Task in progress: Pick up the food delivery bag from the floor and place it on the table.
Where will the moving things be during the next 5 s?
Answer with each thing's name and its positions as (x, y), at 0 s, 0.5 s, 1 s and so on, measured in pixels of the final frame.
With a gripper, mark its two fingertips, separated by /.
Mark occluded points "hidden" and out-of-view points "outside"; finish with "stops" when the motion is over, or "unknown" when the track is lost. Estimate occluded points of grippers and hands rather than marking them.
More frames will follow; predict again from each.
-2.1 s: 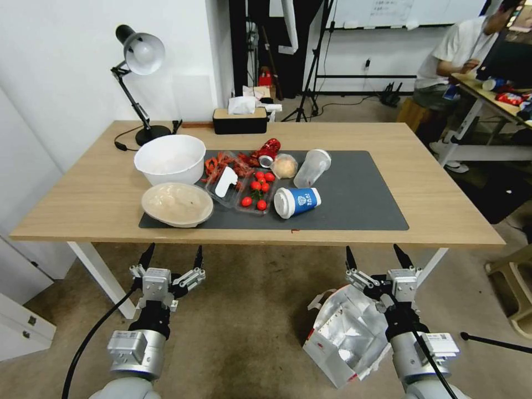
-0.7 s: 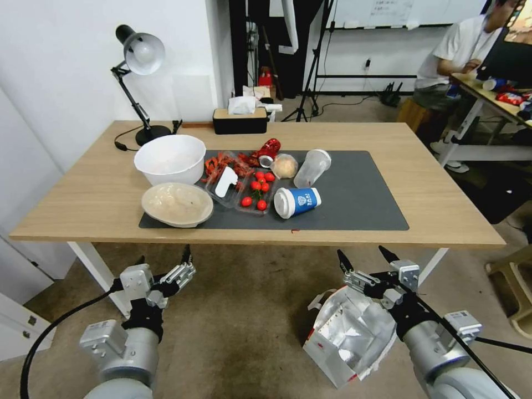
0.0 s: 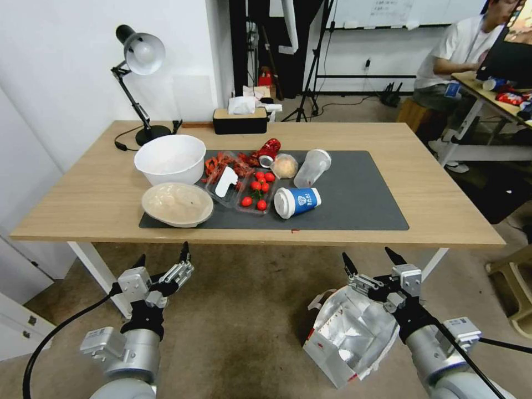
red and white food delivery bag: (349, 334) (351, 333) (351, 333) (352, 331) (353, 329) (354, 327) (355, 324) (357, 322) (359, 319) (361, 316) (364, 314)
robot's left gripper: (148, 254)/(188, 242) (152, 250)/(193, 240) (151, 251)/(192, 241) (151, 252)/(192, 242) (151, 252)/(192, 243) (151, 253)/(192, 243) (151, 253)/(192, 243) (156, 250)/(197, 243) (158, 250)/(198, 243) stops
robot's right gripper: (386, 249)/(344, 254) (386, 248)/(344, 253) (384, 247)/(343, 252) (380, 246)/(339, 251) (378, 247)/(338, 252) (377, 247)/(337, 252) (378, 245)/(338, 250) (378, 242)/(339, 248) (395, 241)/(355, 242) (393, 241)/(353, 242) (391, 242)/(351, 244)

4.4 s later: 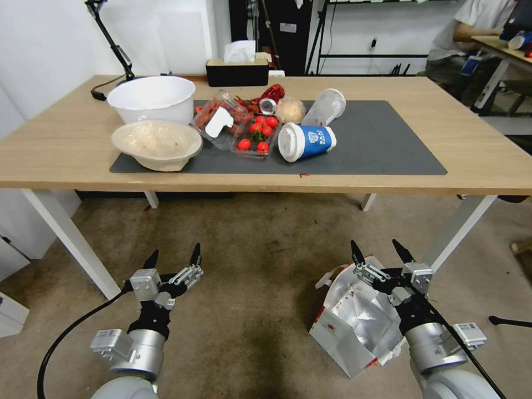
red and white food delivery bag: (361, 317) (363, 314) (365, 312) (368, 310) (371, 307) (374, 305) (377, 302) (381, 298) stops
robot's right gripper: (393, 241)/(353, 242) (391, 243)/(351, 244) (391, 242)/(351, 243) (391, 242)/(351, 243) (391, 242)/(351, 244) (389, 242)/(350, 244) (390, 243)/(350, 245) (389, 243)/(349, 245) (389, 243)/(349, 245) (388, 243)/(349, 245) (405, 239)/(365, 240)

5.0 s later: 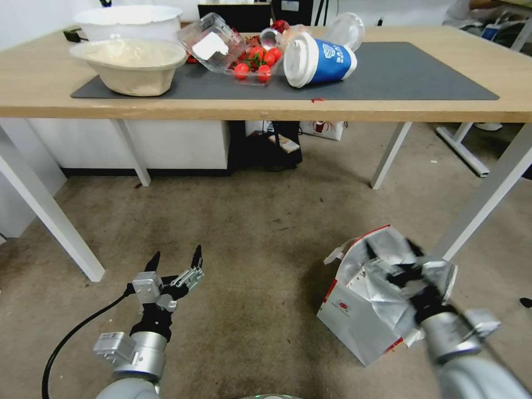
red and white food delivery bag: (383, 295) (383, 295) (383, 295) (383, 295) (383, 295) (384, 294) (385, 290) (374, 308) (362, 326) (354, 341) (343, 344)
robot's left gripper: (161, 252)/(200, 246) (164, 254)/(203, 249) (169, 254)/(206, 249) (169, 254)/(206, 249) (168, 254)/(205, 248) (166, 253)/(203, 248) (164, 252)/(202, 247) (158, 251)/(197, 245) (148, 249)/(187, 240) stops
robot's right gripper: (405, 239)/(365, 240) (486, 276)/(436, 260) (444, 314)/(403, 292) (441, 313)/(402, 291) (431, 315)/(407, 300) (422, 308)/(419, 306) (419, 293)/(419, 293) (376, 249)/(376, 249) (360, 271)/(360, 271) (361, 285)/(361, 285) (354, 289)/(354, 289)

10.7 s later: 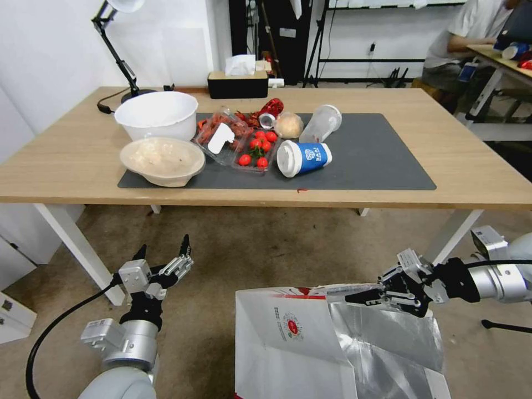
red and white food delivery bag: (338, 355) (338, 355) (338, 355) (338, 355) (338, 355) (338, 355) (337, 352) (335, 347) (333, 343) (325, 293) (314, 216)
robot's right gripper: (349, 300)/(349, 300) (349, 300)/(349, 301) (349, 300)/(349, 300) (349, 300)/(349, 300) (349, 300)/(349, 300) (349, 301)/(349, 301) (348, 301)/(349, 301) (348, 301)/(348, 302) (347, 300)/(347, 300) (342, 256)/(342, 256) (350, 185)/(350, 185)

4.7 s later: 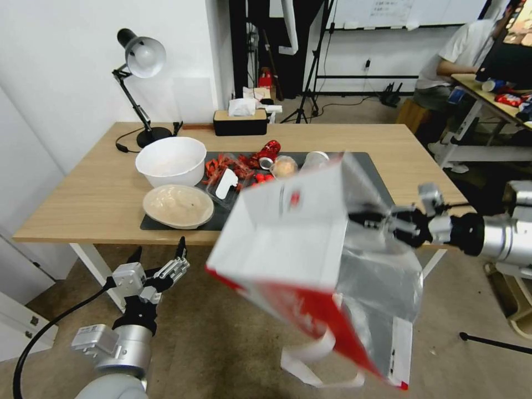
red and white food delivery bag: (320, 262) (321, 182) (368, 110) (419, 132) (415, 133) (401, 150) (397, 150) (395, 151) stops
robot's right gripper: (349, 218)/(349, 218) (358, 152)/(358, 152) (432, 80)/(432, 80) (462, 111)/(462, 111) (454, 126)/(454, 126) (443, 157)/(443, 157) (438, 160)/(438, 160) (437, 156)/(437, 156) (437, 154)/(437, 154) (450, 155)/(436, 140) (467, 163)/(437, 136)

